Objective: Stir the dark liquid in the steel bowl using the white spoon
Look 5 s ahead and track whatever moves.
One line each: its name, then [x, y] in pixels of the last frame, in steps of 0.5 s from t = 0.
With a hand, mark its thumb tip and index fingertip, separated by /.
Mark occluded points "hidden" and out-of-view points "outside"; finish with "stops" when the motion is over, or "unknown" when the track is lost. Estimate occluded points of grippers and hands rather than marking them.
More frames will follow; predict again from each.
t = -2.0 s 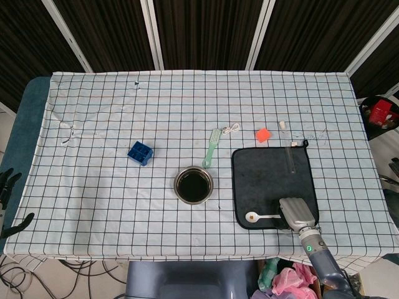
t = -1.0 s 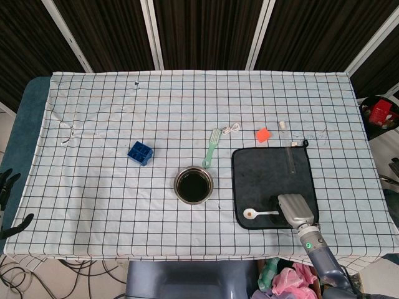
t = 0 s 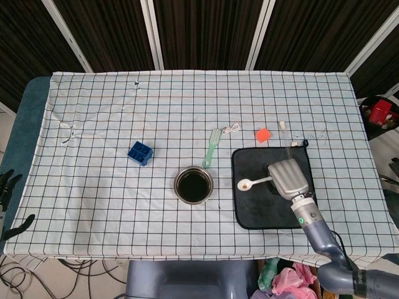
white spoon: [254, 183] [230, 167] [208, 164] [197, 173] [194, 179] [195, 181] [195, 181] [196, 177] [204, 173] [205, 179] [201, 186]
left robot hand: [34, 216]/[21, 176] [26, 212]/[11, 173] [18, 210]/[1, 170] stops
right robot hand: [270, 174]/[273, 179] [239, 154]/[243, 163] [212, 153]/[216, 161] [198, 165]/[204, 170] [194, 172]/[200, 176] [194, 174]/[200, 178] [193, 173]/[199, 177] [196, 168]/[201, 173] [204, 164]/[209, 170] [206, 171]/[210, 176] [200, 180]/[206, 183]

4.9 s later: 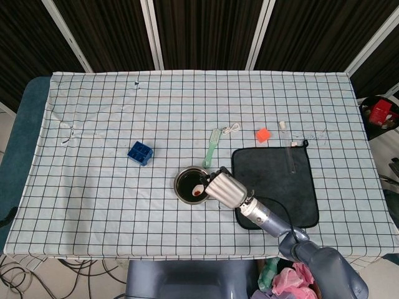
white spoon: [203, 186] [193, 187] [186, 185] [190, 178] [195, 178] [194, 186] [192, 188] [191, 183] [197, 179] [201, 178] [200, 186]
right robot hand: [203, 179]/[208, 183] [192, 183]/[198, 184] [183, 183]/[190, 183] [189, 174]/[195, 174] [194, 174]/[200, 174] [192, 184]/[198, 183] [190, 187]/[196, 185] [189, 181]/[195, 180] [196, 176]/[202, 176] [200, 175]/[206, 176] [199, 183]/[205, 183]

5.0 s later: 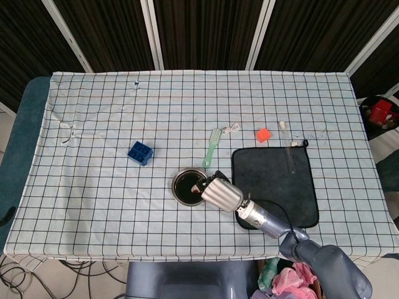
white spoon: [200, 186] [192, 190] [187, 186] [194, 178] [202, 180] [202, 187] [194, 190] [194, 183] [195, 179] [196, 184] [198, 184]
right robot hand: [199, 183]/[205, 183] [191, 189]/[197, 187] [185, 185]/[192, 183] [193, 175]/[199, 175] [202, 176]/[207, 177] [201, 185]/[206, 184] [193, 188]/[199, 187] [193, 179]/[199, 180] [195, 174]/[200, 175] [195, 176]/[200, 178] [195, 170]/[205, 174]

